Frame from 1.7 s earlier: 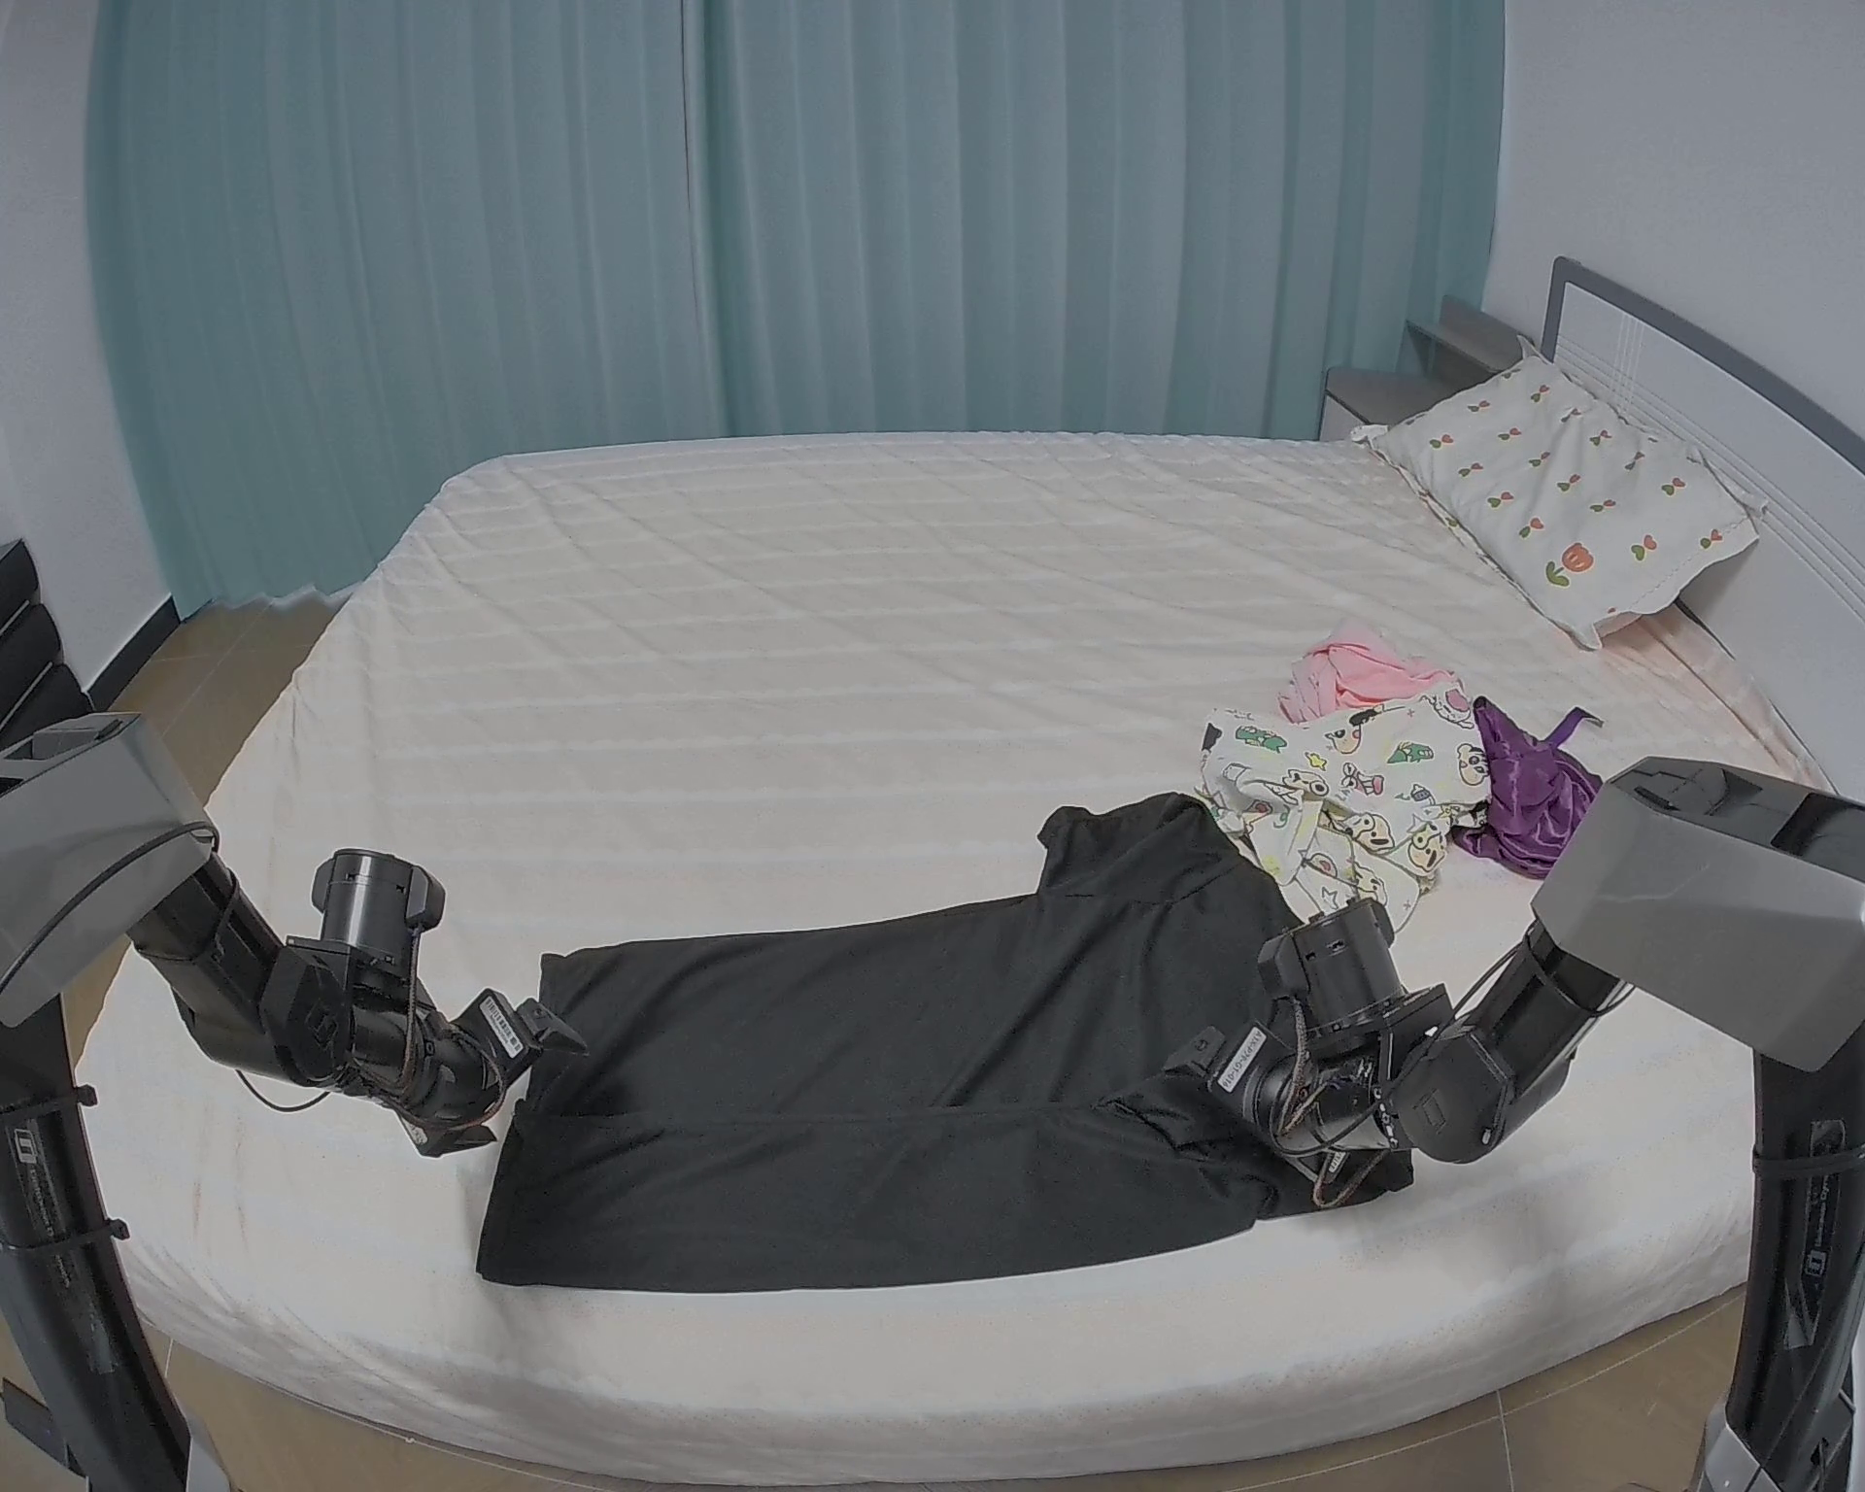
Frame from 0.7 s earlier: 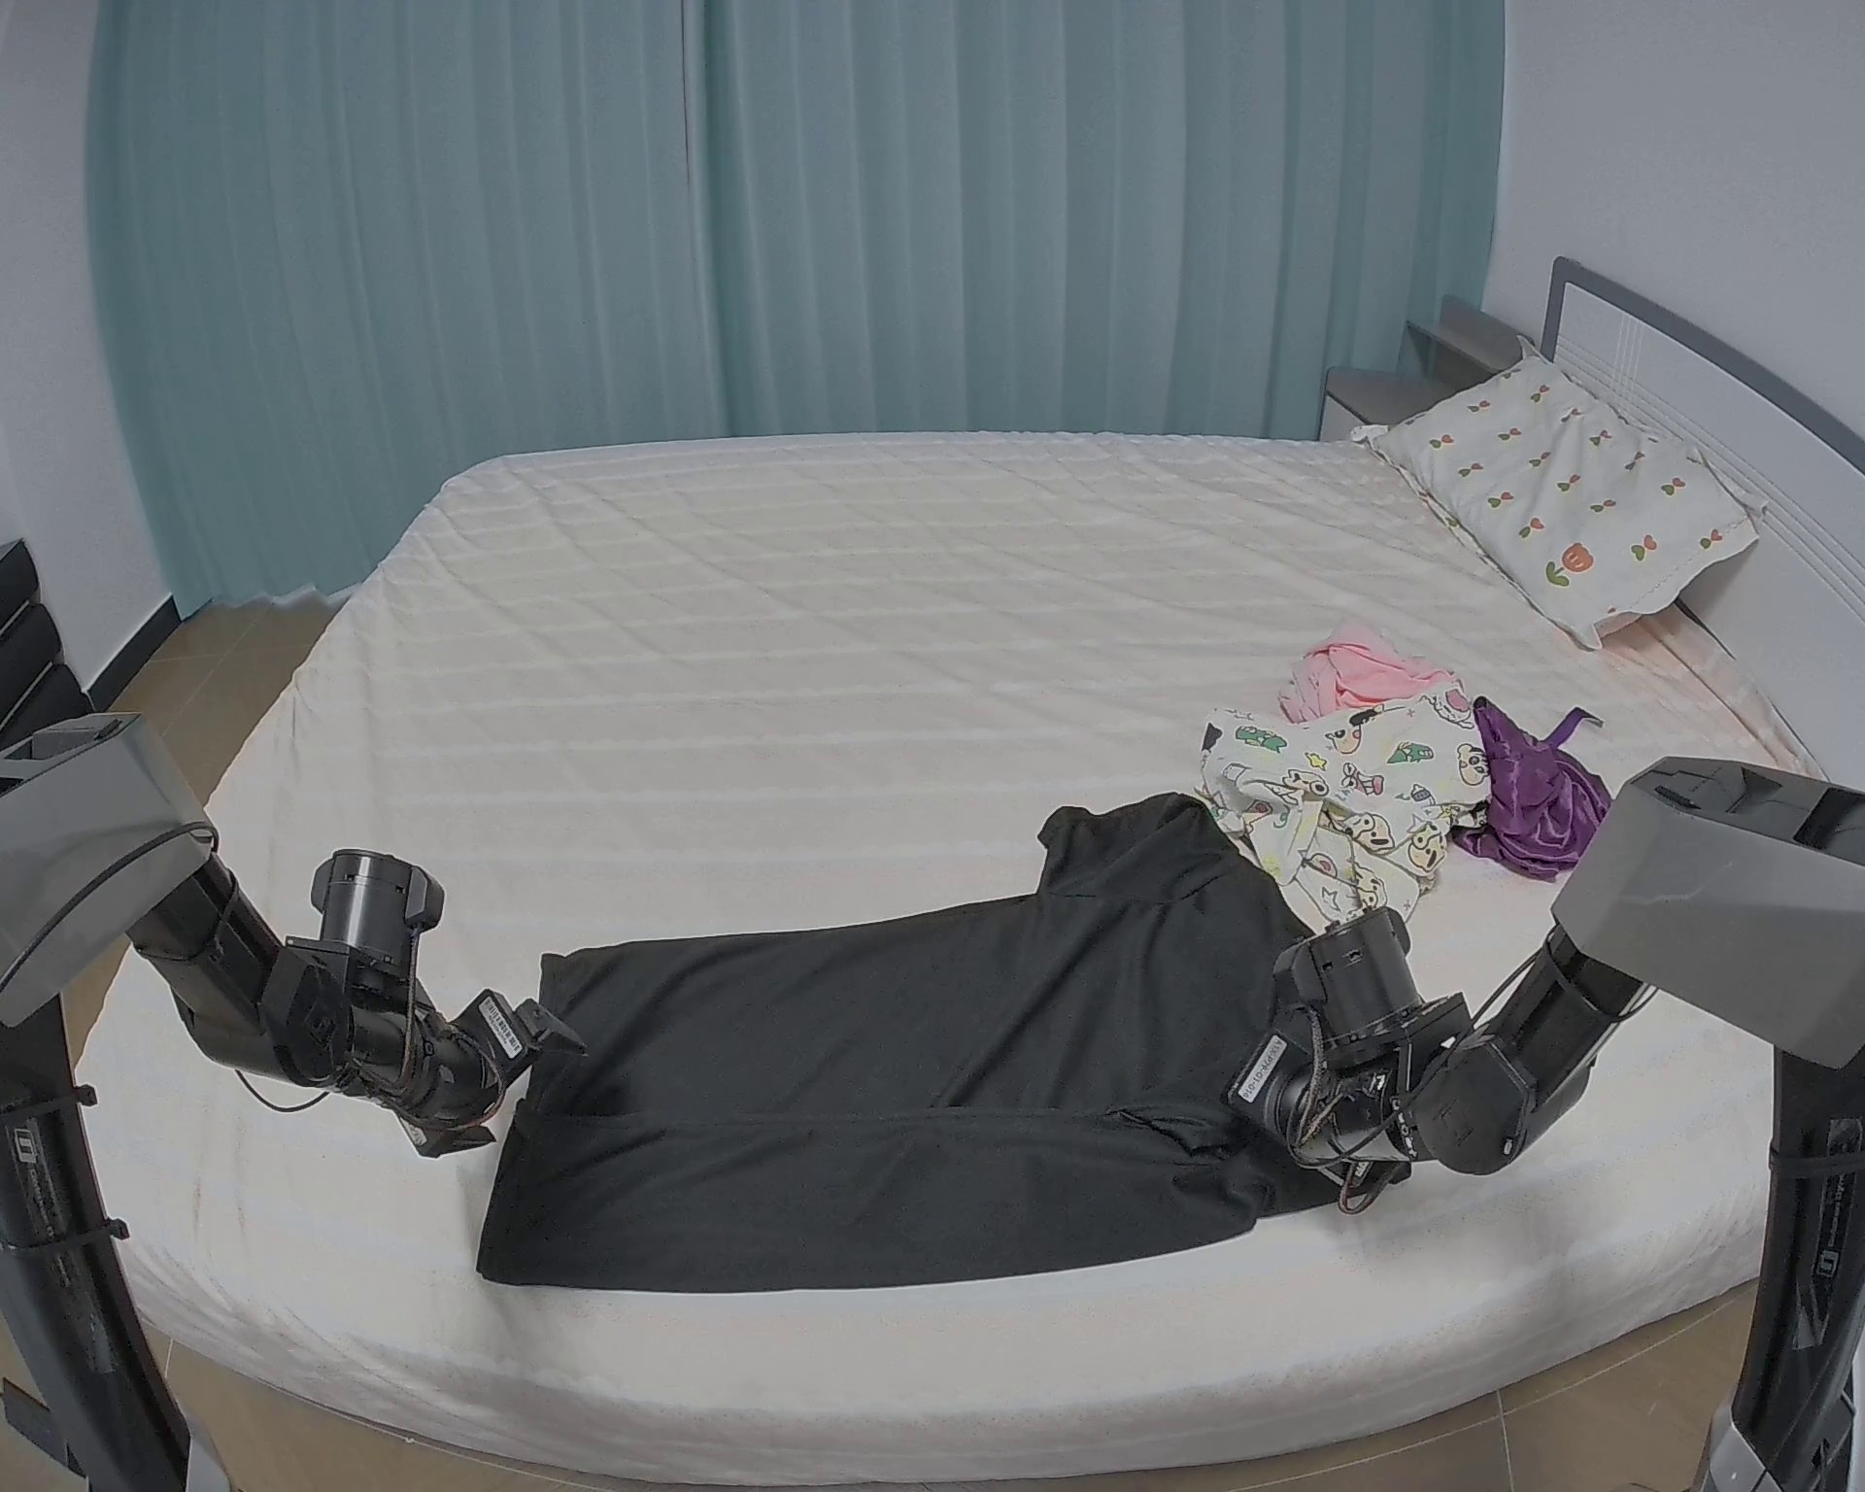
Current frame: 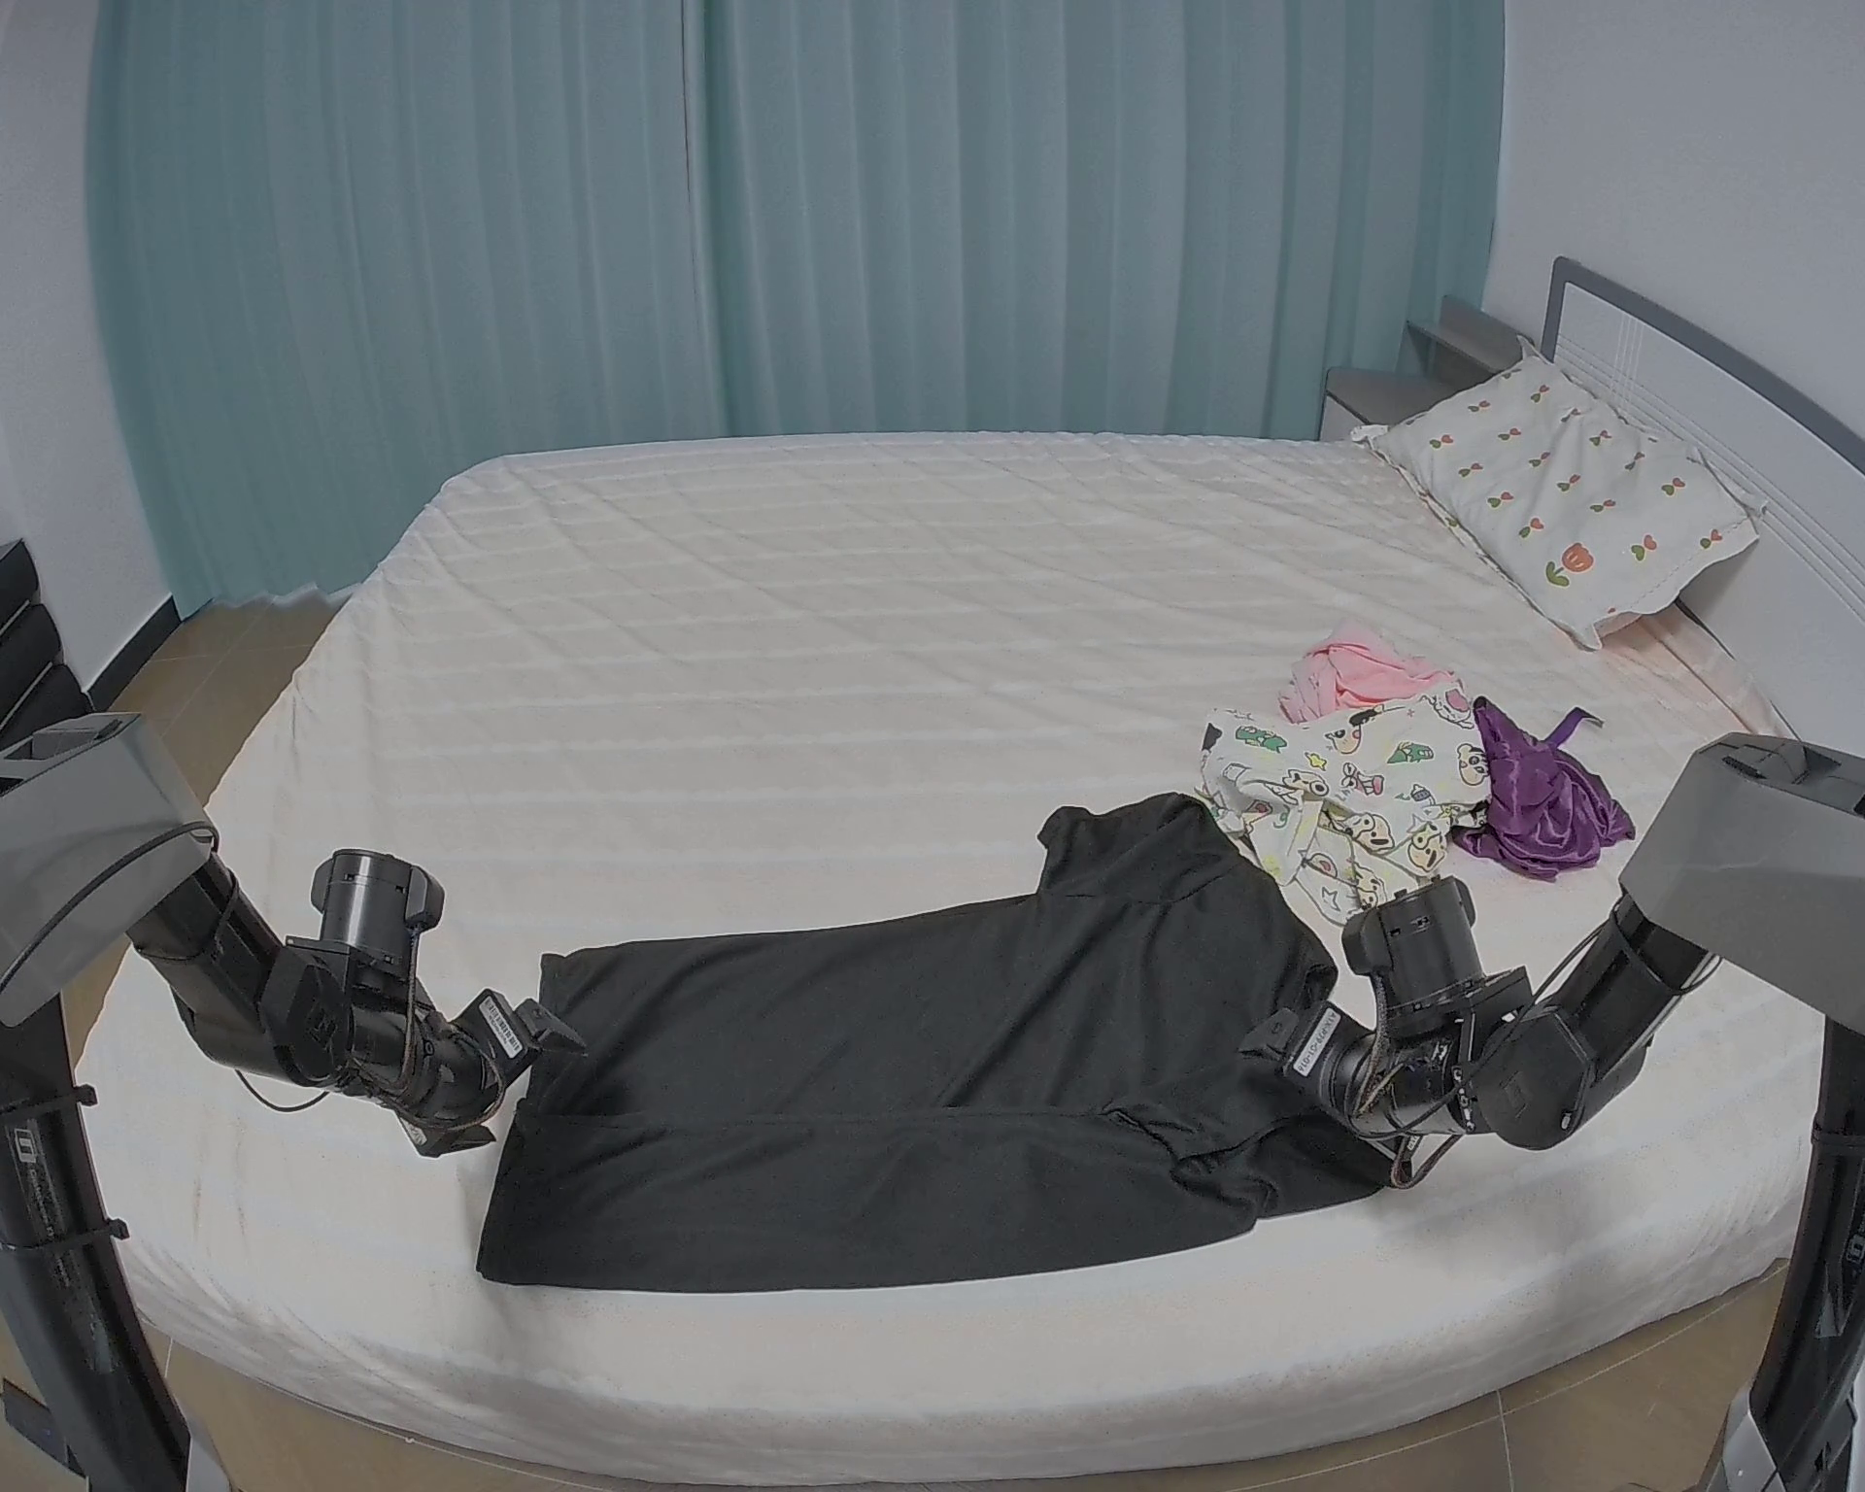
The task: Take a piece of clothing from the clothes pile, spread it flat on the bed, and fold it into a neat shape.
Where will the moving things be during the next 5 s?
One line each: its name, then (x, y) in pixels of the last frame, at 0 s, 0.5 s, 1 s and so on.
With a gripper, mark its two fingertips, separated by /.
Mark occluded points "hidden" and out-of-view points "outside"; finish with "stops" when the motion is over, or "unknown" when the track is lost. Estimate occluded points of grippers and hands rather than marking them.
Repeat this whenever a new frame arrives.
robot's right gripper: (1250, 1045)/(1350, 1117) (1245, 1033)/(1331, 1097) (1302, 1057)/(1307, 1061) (1291, 1035)/(1297, 1040) (1319, 1025)/(1325, 1029) (1255, 992)/(1350, 1067) (1242, 1041)/(1331, 1101) (1310, 1074)/(1316, 1078) (1187, 1071)/(1235, 1097) (1115, 1074)/(1224, 1136) (1186, 1110)/(1195, 1114)

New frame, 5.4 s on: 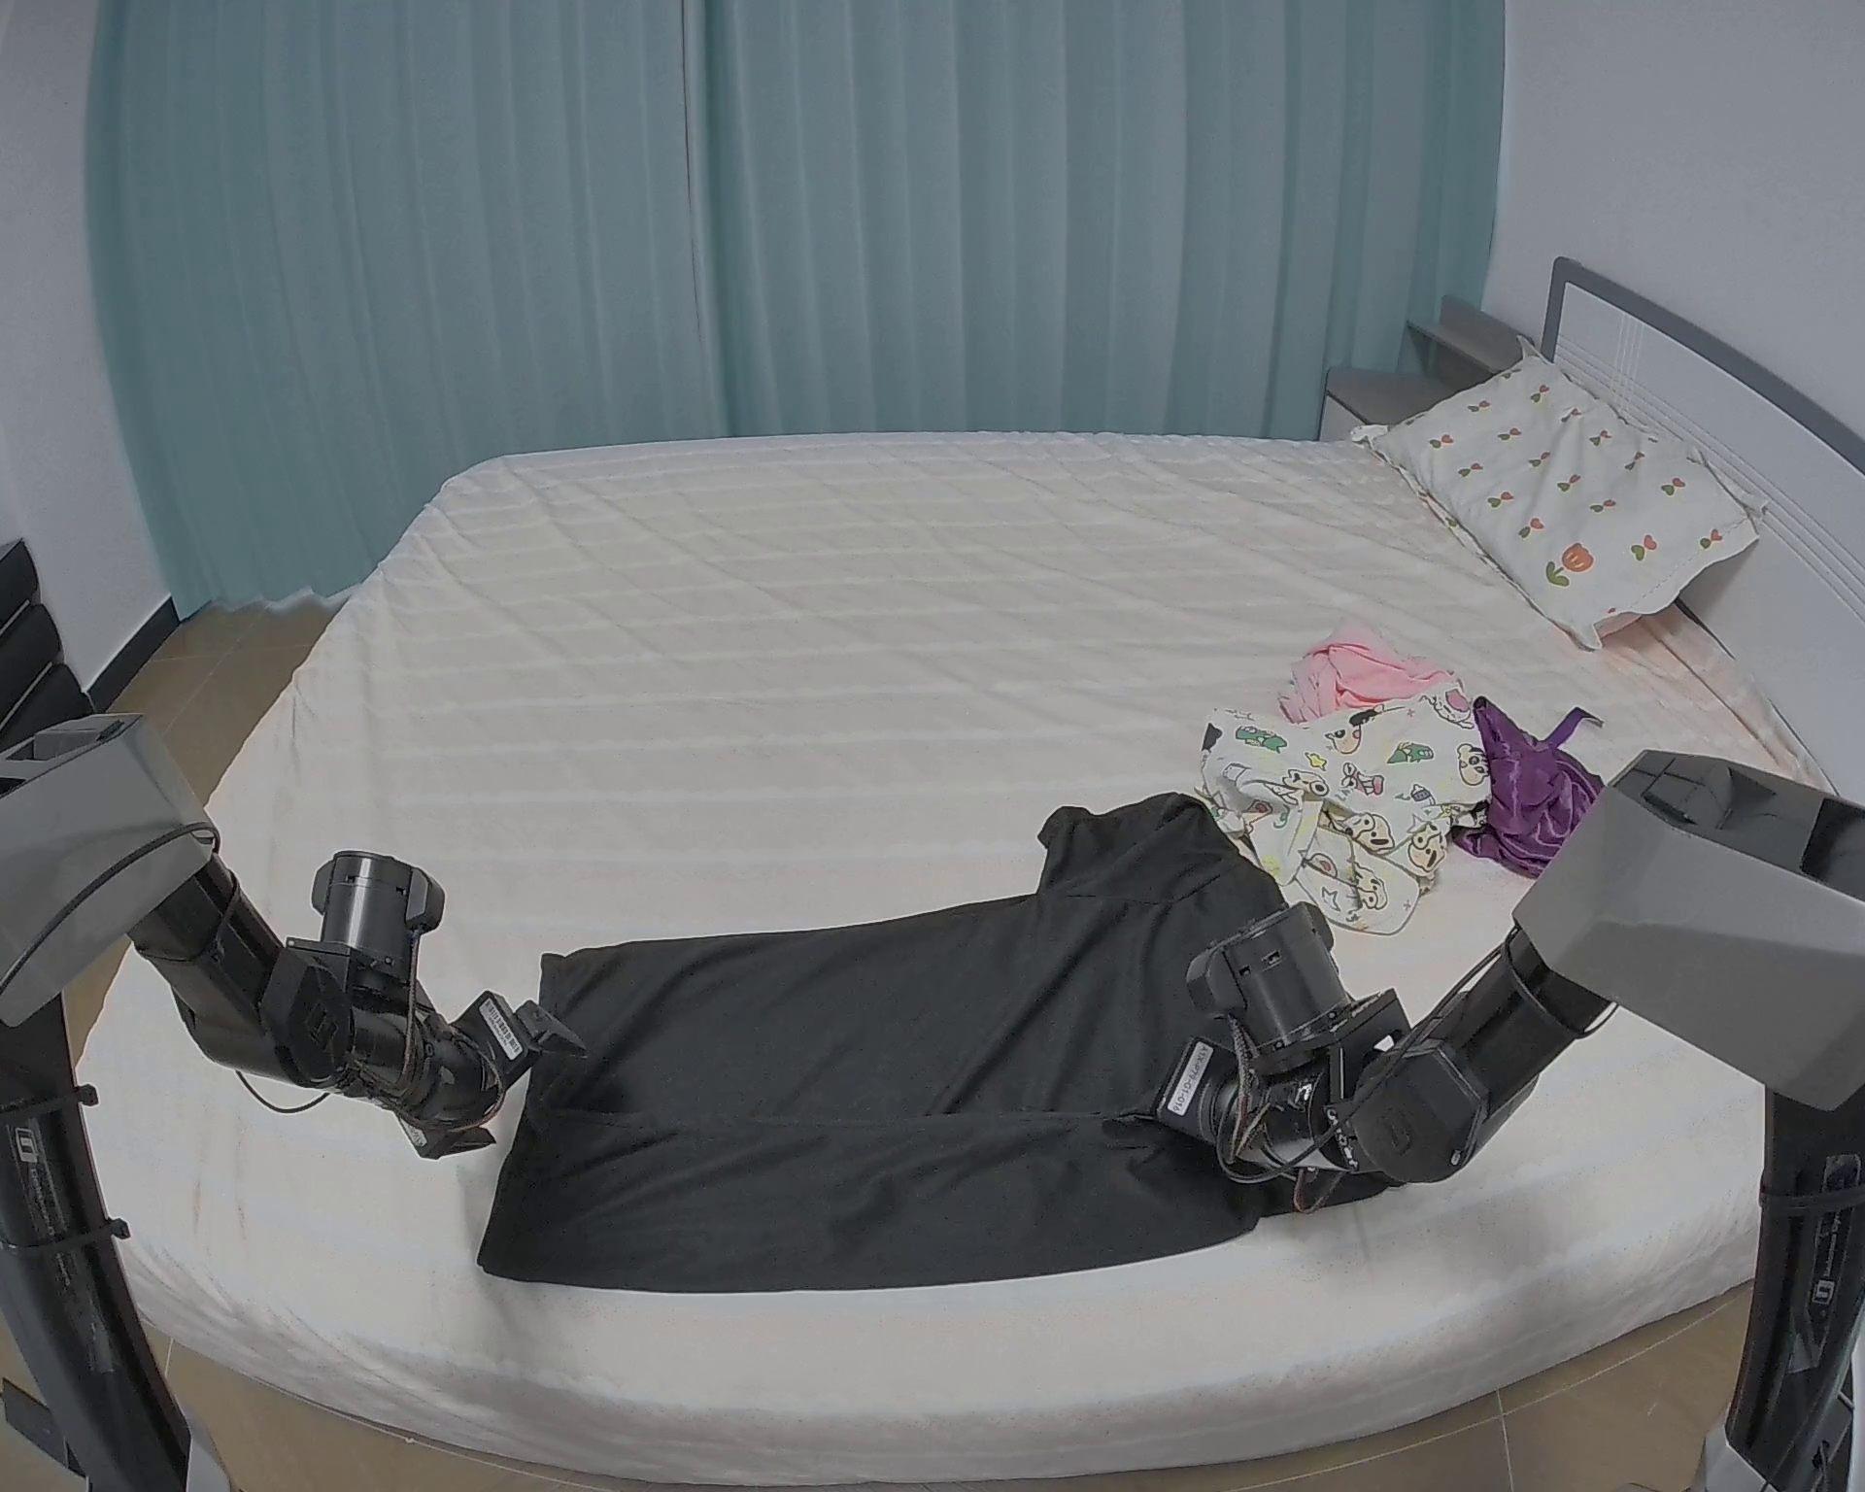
black T-shirt: (959, 1078) (959, 1078) (959, 1093) (959, 1126) (959, 1139) (959, 1139) (959, 1139) (957, 1137) stops
robot's left gripper: (490, 1135)/(577, 1051) (491, 1124)/(577, 1039) (491, 1113)/(571, 1022) (491, 1120)/(574, 1033) (494, 1074)/(577, 990) (519, 1000)/(607, 939) (519, 1030)/(608, 976) (559, 1012)/(565, 1008) (534, 975)/(538, 971) (531, 961)/(536, 956) (531, 961)/(535, 956)
robot's right gripper: (1189, 1102)/(1208, 1111) (1162, 1050)/(1278, 1110) (1253, 949)/(1334, 1037) (1267, 974)/(1347, 1062) (1266, 984)/(1347, 1070) (1261, 1004)/(1343, 1088) (1256, 1016)/(1340, 1098) (1239, 992)/(1331, 1059) (1219, 899)/(1322, 927) (1191, 891)/(1285, 906) (1219, 902)/(1244, 907)

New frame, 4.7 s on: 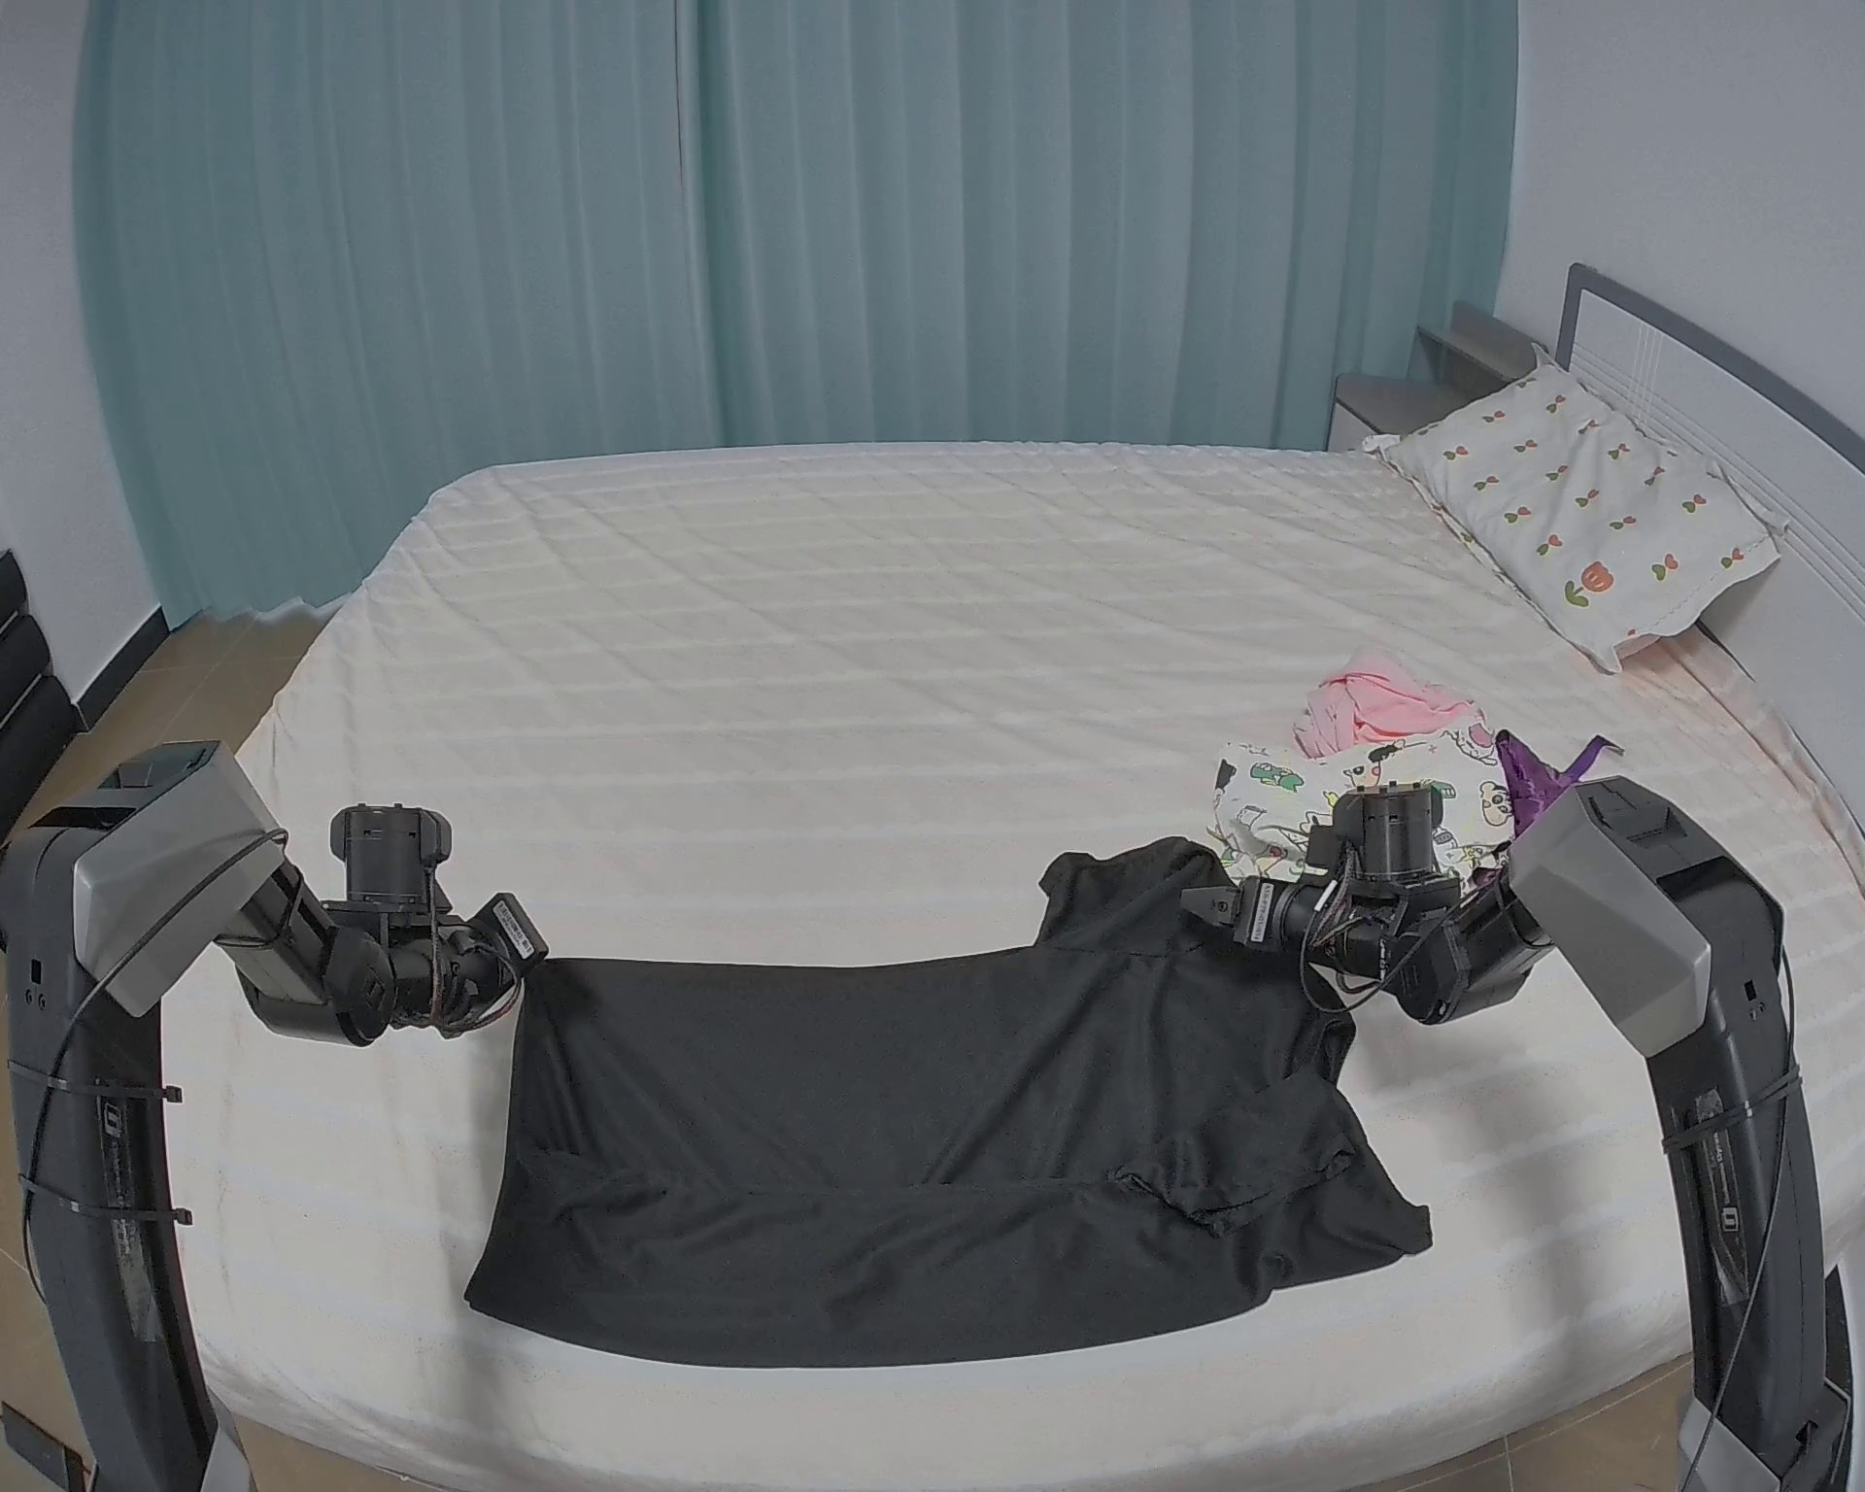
black T-shirt: (950, 1128) (950, 1125) (945, 1117) (942, 1116) (941, 1123) (943, 1158) (945, 1181) stops
robot's left gripper: (531, 962)/(536, 958) (530, 958)/(534, 954) (513, 943)/(518, 938) (505, 933)/(510, 929) (496, 940)/(501, 936) (479, 988)/(484, 985) (475, 1105)/(481, 1103) (429, 1186)/(531, 1159) (421, 1148)/(493, 1067) (463, 1129)/(528, 1036) (465, 1144)/(532, 1053)
robot's right gripper: (1189, 896)/(1279, 912) (1238, 897)/(1244, 898) (1264, 861)/(1270, 863) (1274, 865)/(1279, 867) (1299, 874)/(1304, 876) (1323, 950)/(1328, 952) (1327, 1080)/(1333, 1080) (1283, 1078)/(1369, 1086) (1249, 1017)/(1331, 1048) (1217, 1038)/(1283, 1070) (1274, 1081)/(1278, 1083)

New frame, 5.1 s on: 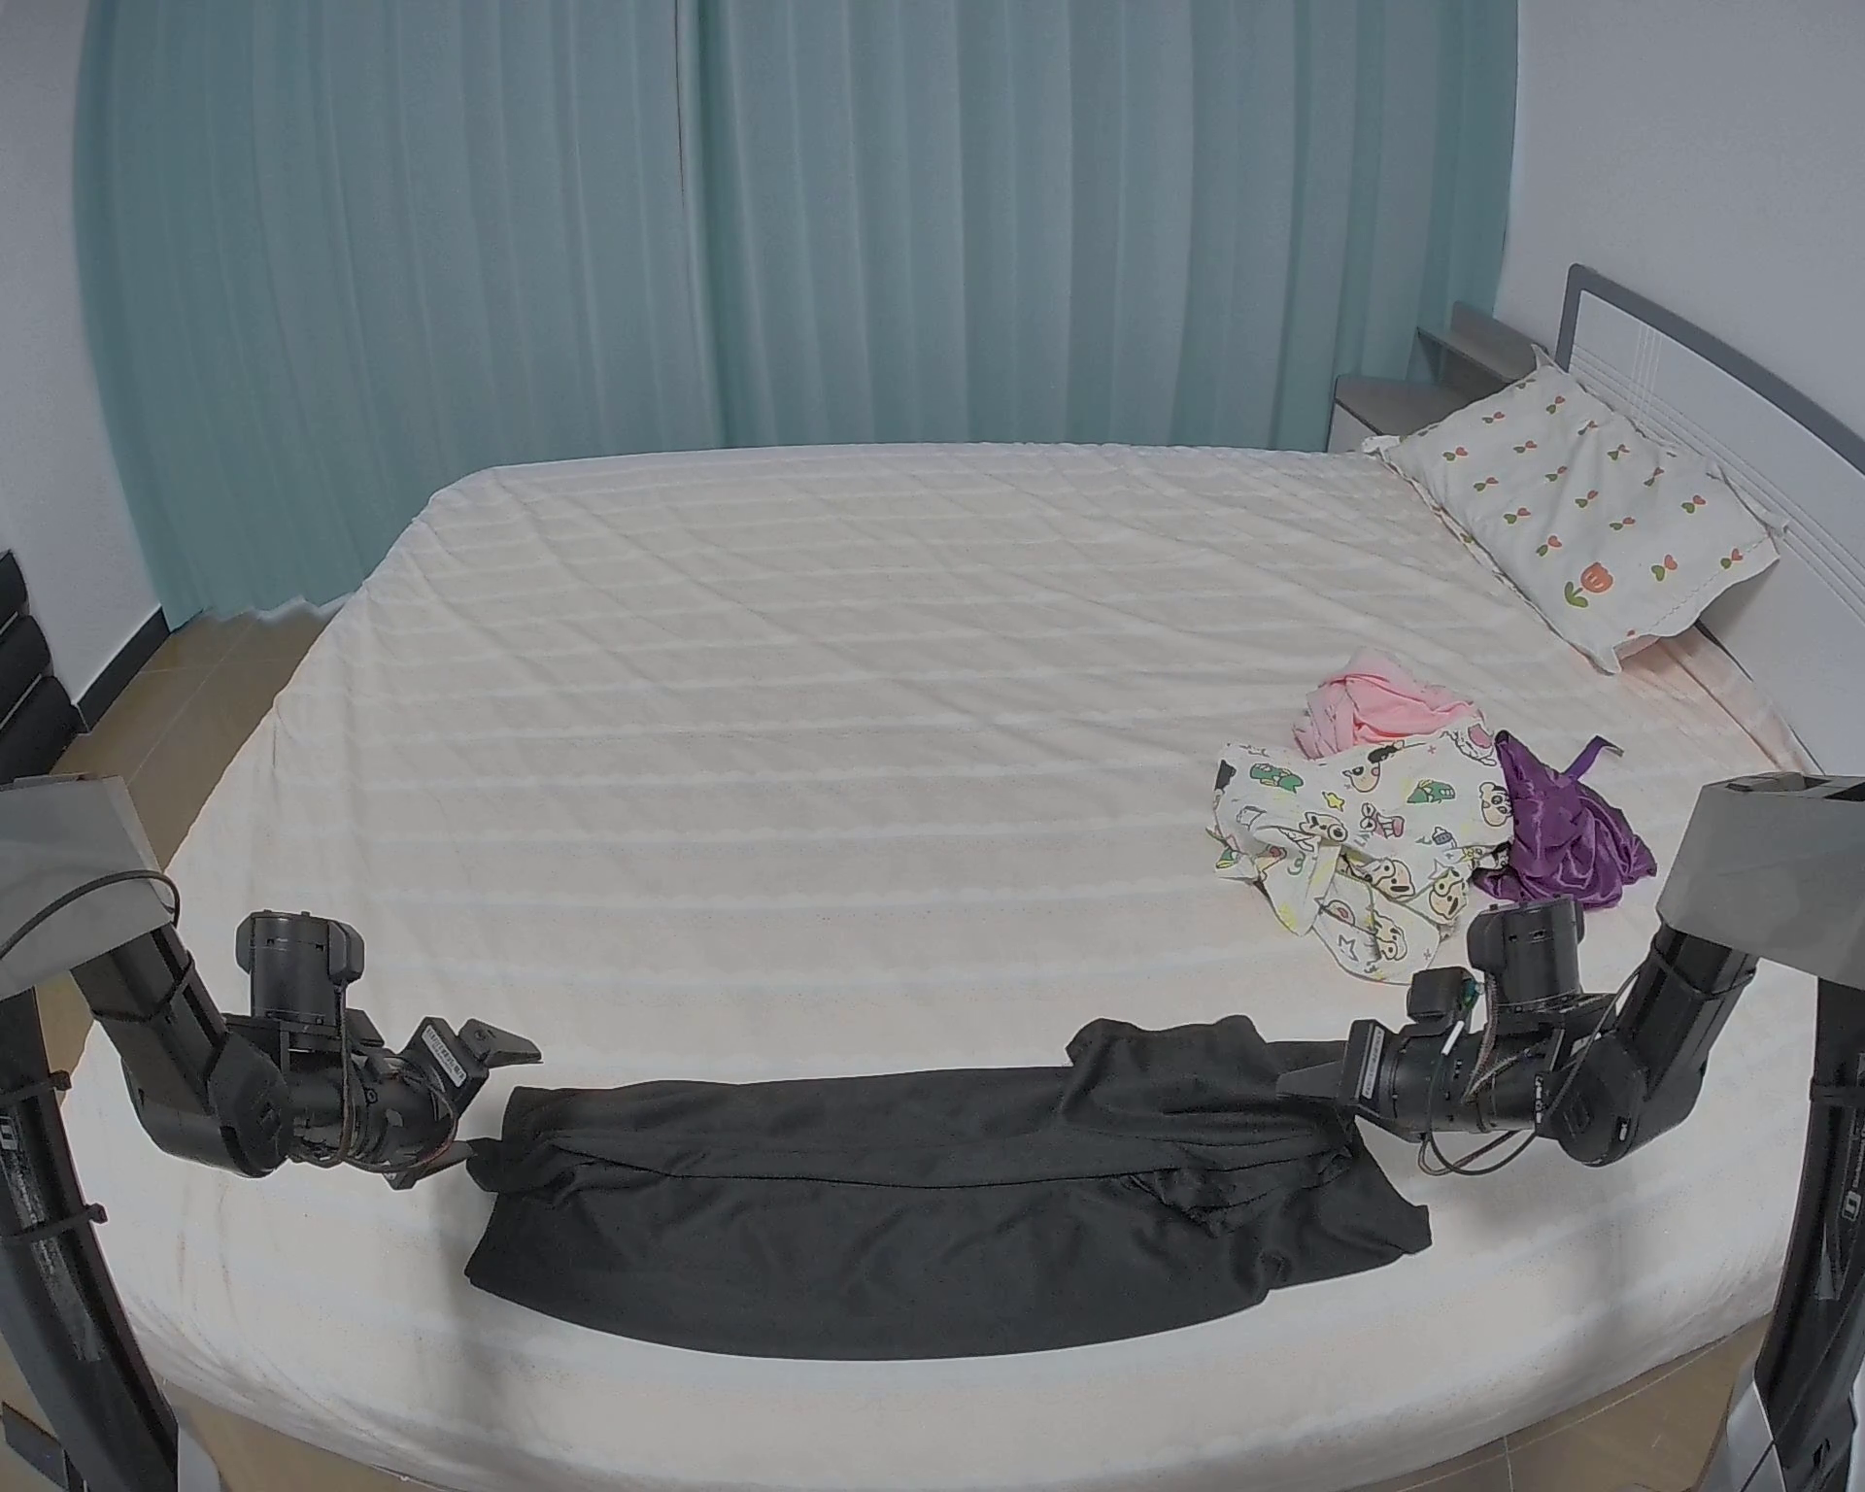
black T-shirt: (944, 1192) (943, 1193) (942, 1195) (941, 1195) (941, 1195) (941, 1194) (937, 1190) (935, 1189) (933, 1174) (930, 1157) (930, 1157)
robot's left gripper: (466, 1146)/(533, 1054) (467, 1149)/(534, 1057) (468, 1147)/(534, 1056) (459, 1067)/(533, 984) (503, 1103)/(595, 1043) (525, 1095)/(551, 1078) (500, 1072)/(505, 1068) (502, 1066)/(507, 1062) (501, 1064)/(506, 1059) (481, 1056)/(485, 1051) (464, 1086)/(520, 1031)
robot's right gripper: (1282, 1080)/(1286, 1082) (1307, 1124)/(1311, 1126) (1283, 1128)/(1353, 1149) (1290, 1071)/(1365, 1104) (1291, 1071)/(1365, 1106) (1292, 1066)/(1366, 1100) (1312, 1030)/(1386, 1076) (1300, 1009)/(1375, 1058) (1315, 1003)/(1321, 1008) (1331, 967)/(1335, 972) (1299, 940)/(1352, 995)

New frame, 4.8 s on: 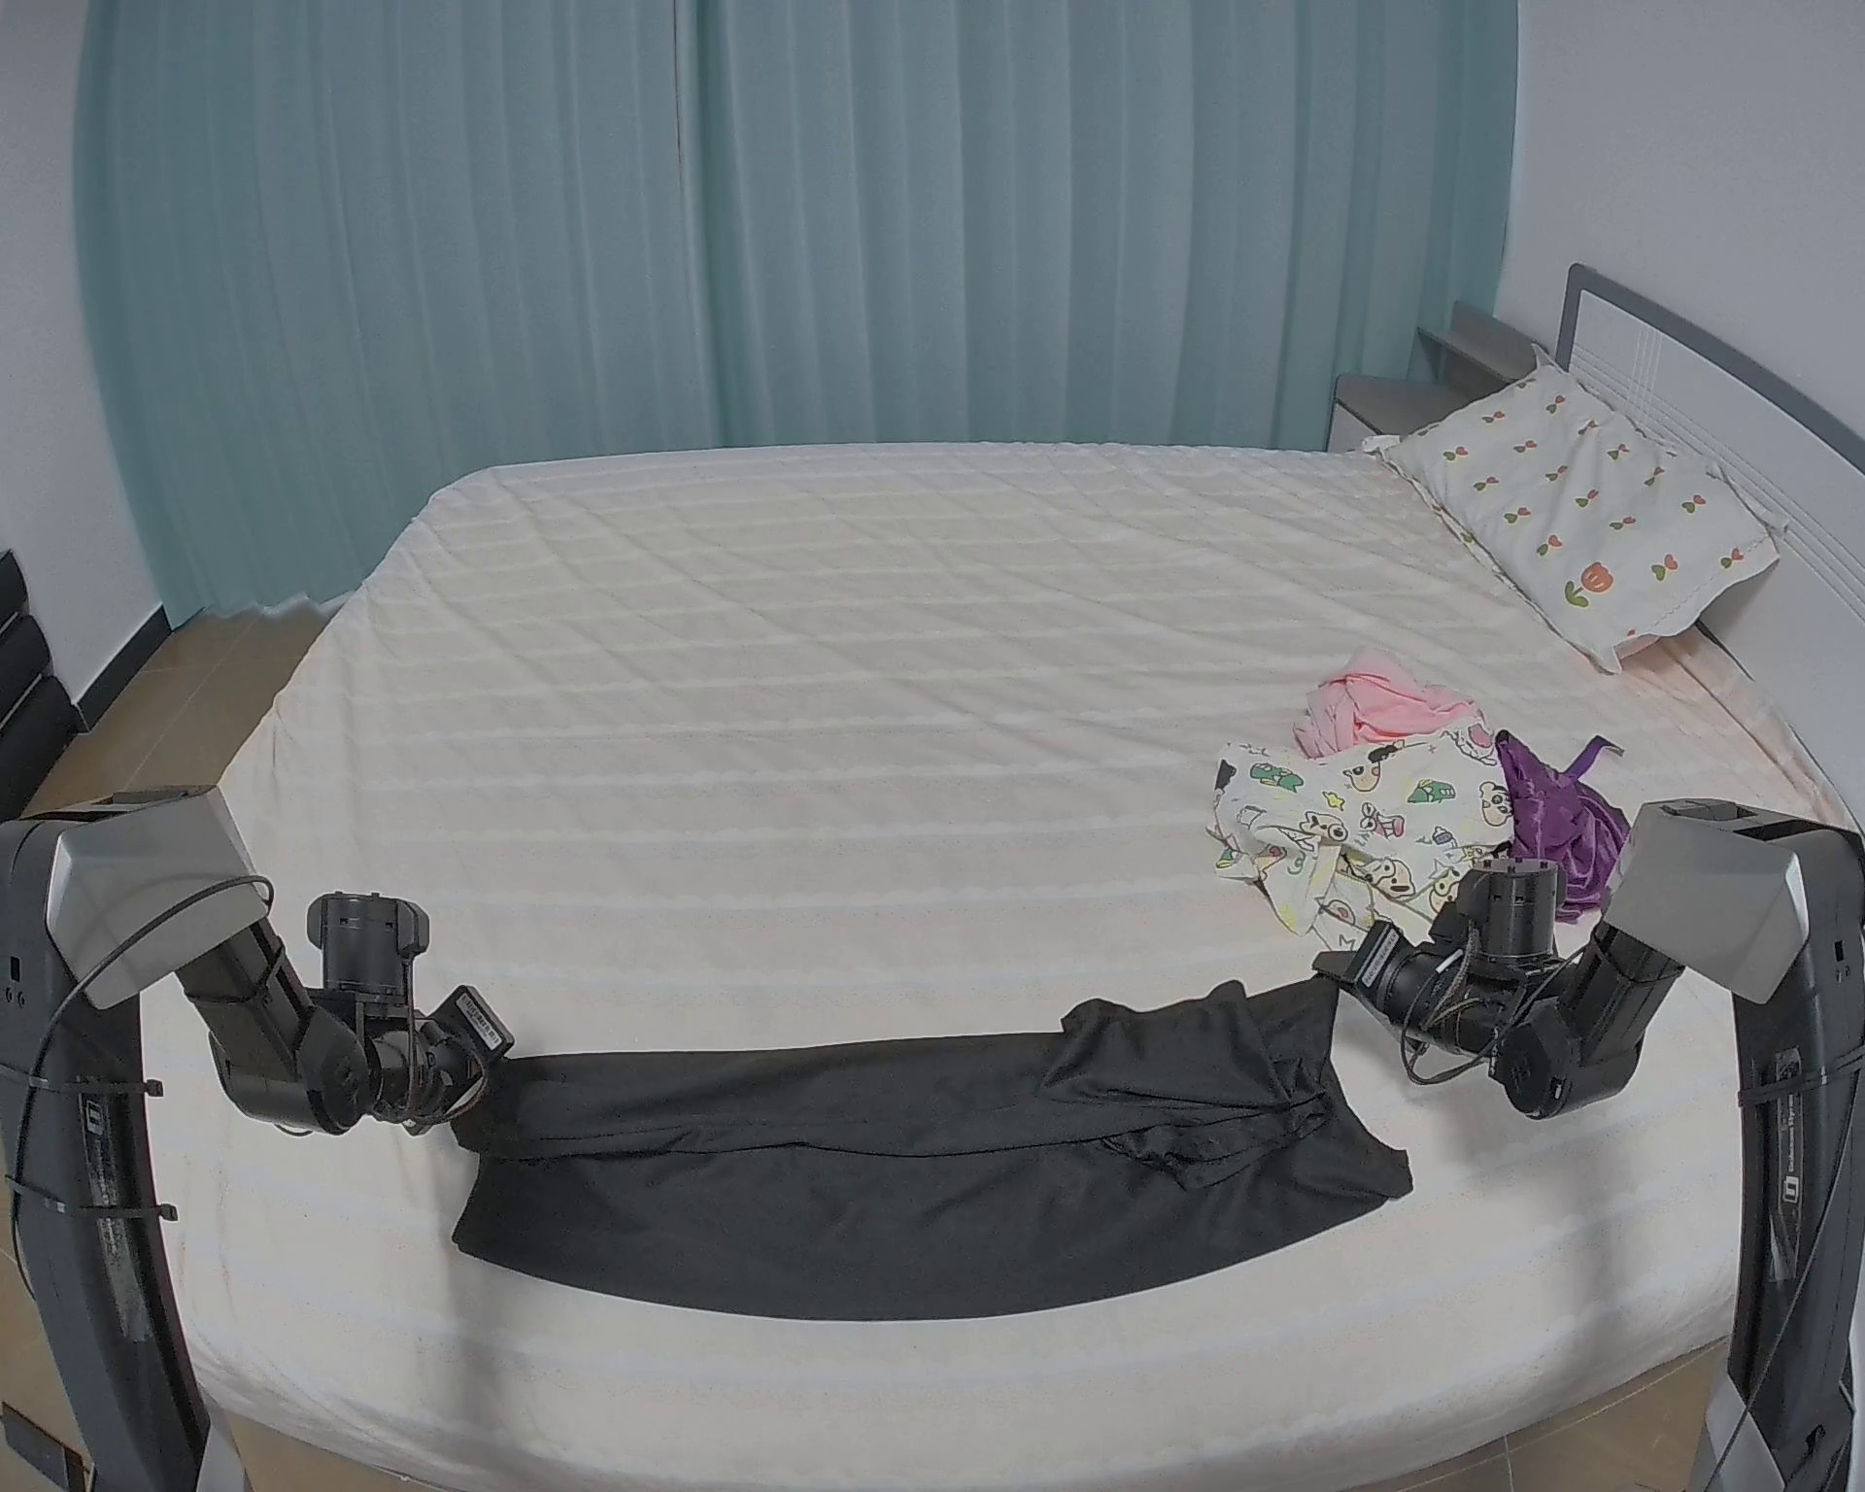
black T-shirt: (930, 1157) (930, 1157) (932, 1134) (932, 1116) (932, 1110) (931, 1112) (930, 1113) (930, 1116) (930, 1122) (935, 1151) (941, 1180)
robot's left gripper: (484, 1060)/(492, 1052) (444, 1094)/(520, 1016) (459, 1144)/(540, 1064) (445, 1212)/(541, 1154) (484, 1187)/(518, 1168) (482, 1204)/(489, 1201) (477, 1202)/(484, 1199) (477, 1201)/(483, 1197) (468, 1224)/(474, 1221) (447, 1235)/(453, 1233) (433, 1273)/(469, 1265)
robot's right gripper: (1325, 958)/(1336, 970) (1315, 945)/(1376, 1012) (1312, 971)/(1376, 1037) (1301, 985)/(1368, 1049) (1299, 1007)/(1373, 1060) (1310, 1078)/(1397, 1116) (1316, 1109)/(1403, 1142) (1345, 1140)/(1362, 1146) (1373, 1175)/(1379, 1177) (1404, 1199)/(1411, 1200) (1408, 1227)/(1426, 1227)

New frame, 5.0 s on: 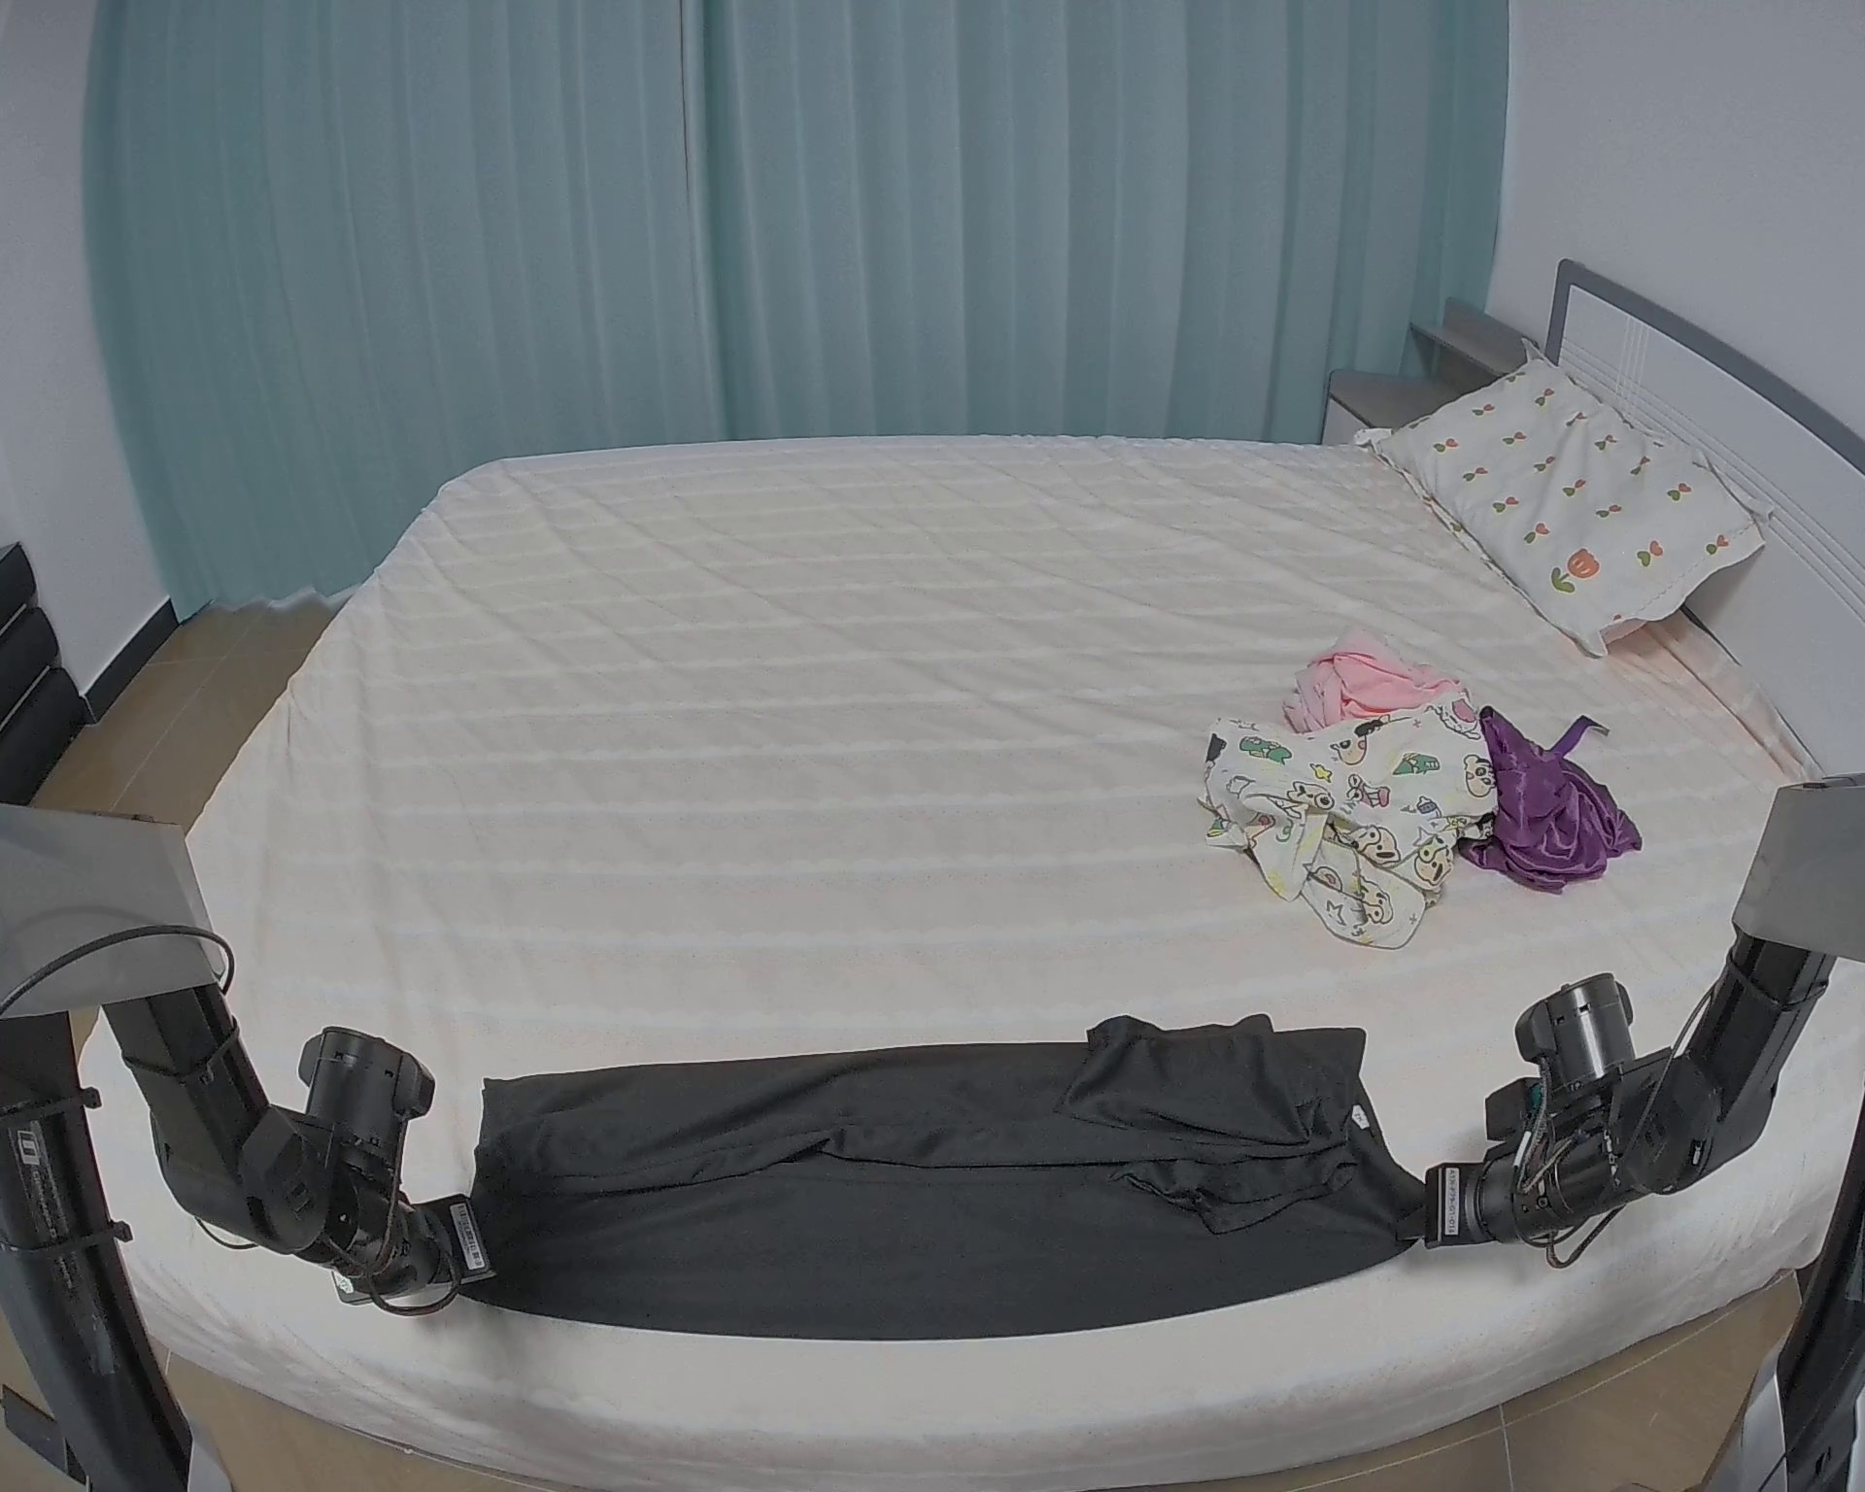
robot's left gripper: (433, 1273)/(469, 1265) (391, 1221)/(498, 1169) (456, 1202)/(559, 1137) (503, 1157)/(509, 1153) (492, 1090)/(497, 1084) (486, 1055)/(490, 1048) (487, 1050)/(491, 1043) (486, 1050)/(490, 1044) (474, 1041)/(478, 1035) stops
robot's right gripper: (1408, 1227)/(1426, 1227) (1379, 1177)/(1481, 1187) (1382, 1116)/(1479, 1141) (1350, 1089)/(1444, 1126) (1302, 1048)/(1392, 1107) (1262, 1050)/(1357, 1108) (1229, 1065)/(1324, 1119) (1279, 1103)/(1284, 1106) (1308, 1063)/(1313, 1067) (1311, 1072)/(1316, 1076) (1251, 1061)/(1343, 1122)

